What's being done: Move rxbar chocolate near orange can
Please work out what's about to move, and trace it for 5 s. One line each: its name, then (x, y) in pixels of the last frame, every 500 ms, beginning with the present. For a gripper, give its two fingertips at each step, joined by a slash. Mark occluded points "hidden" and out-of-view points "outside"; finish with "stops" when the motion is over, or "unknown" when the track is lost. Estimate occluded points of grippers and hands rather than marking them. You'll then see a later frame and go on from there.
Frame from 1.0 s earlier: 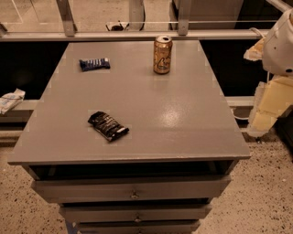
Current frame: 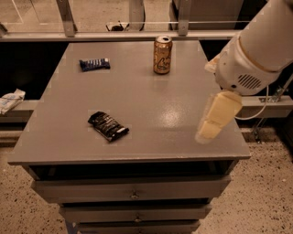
black chocolate rxbar: (108, 126) (108, 126) (108, 126) (108, 126) (108, 126) (107, 128) (106, 129) (109, 122) (121, 96) (128, 87) (138, 87)
robot gripper: (201, 141)/(201, 124) (150, 147)/(155, 128) (127, 147)/(133, 128) (110, 147)/(120, 126) (99, 150)/(111, 128) (100, 146)/(110, 127) (100, 141)/(108, 127) (105, 128)/(110, 118) (117, 99)/(122, 91) (122, 87)/(126, 80) (131, 85)/(135, 79)

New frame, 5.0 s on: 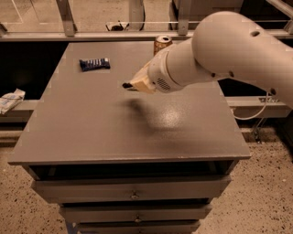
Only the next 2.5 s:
black chocolate rxbar: (138, 87) (154, 83) (162, 79) (165, 79) (166, 78) (167, 78)
robot gripper: (131, 85)/(135, 79) (149, 81)/(152, 75) (157, 78)/(160, 73) (161, 79)/(164, 73) (162, 83)/(170, 69) (162, 87)/(174, 64)

